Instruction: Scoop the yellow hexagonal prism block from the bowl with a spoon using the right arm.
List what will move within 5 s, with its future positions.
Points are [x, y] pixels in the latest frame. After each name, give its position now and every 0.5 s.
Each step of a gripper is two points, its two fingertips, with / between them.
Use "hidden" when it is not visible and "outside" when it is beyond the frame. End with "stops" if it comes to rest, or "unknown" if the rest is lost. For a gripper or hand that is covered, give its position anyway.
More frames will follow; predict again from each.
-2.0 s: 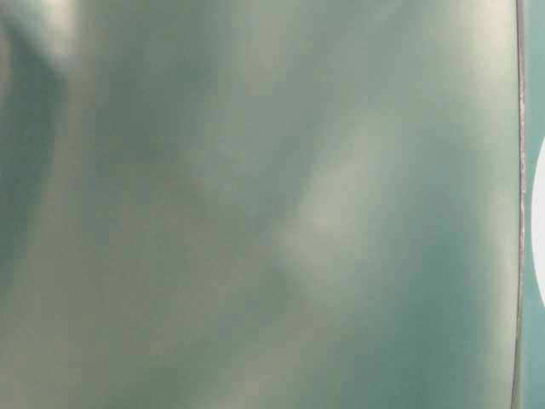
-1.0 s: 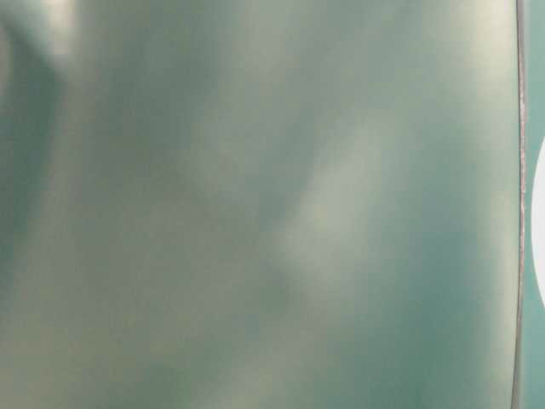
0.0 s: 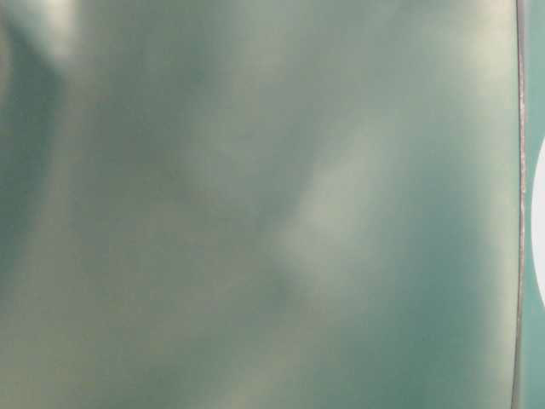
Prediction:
red plastic spoon: hidden hidden hidden hidden hidden hidden hidden hidden hidden [538, 60] [506, 81]
robot's right gripper: outside outside outside outside outside outside outside outside outside outside [455, 30]/[458, 45]

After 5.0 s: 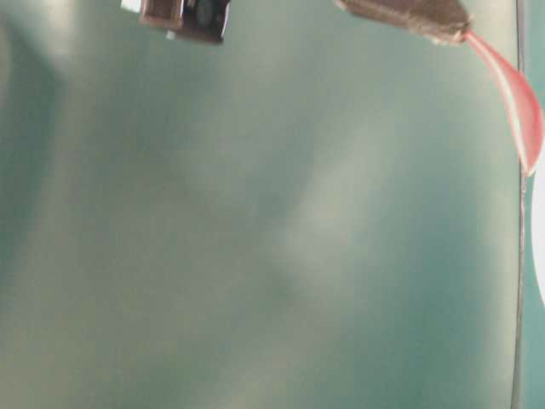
red plastic spoon: [506, 81] [510, 99] [525, 110] [539, 108] [543, 121] [543, 155] [543, 181] [543, 202] [490, 223] [435, 244] [342, 240]
yellow hexagonal block: hidden hidden hidden hidden hidden hidden hidden hidden hidden [415, 307] [336, 285]
robot's right gripper: [456, 29]/[459, 44] [474, 73]/[474, 83] [504, 103]/[496, 108] [534, 104]/[522, 109] outside outside outside/[533, 202] [541, 216]/[525, 210] [512, 226]/[499, 219] [429, 231]/[424, 223] [310, 194]/[313, 192]

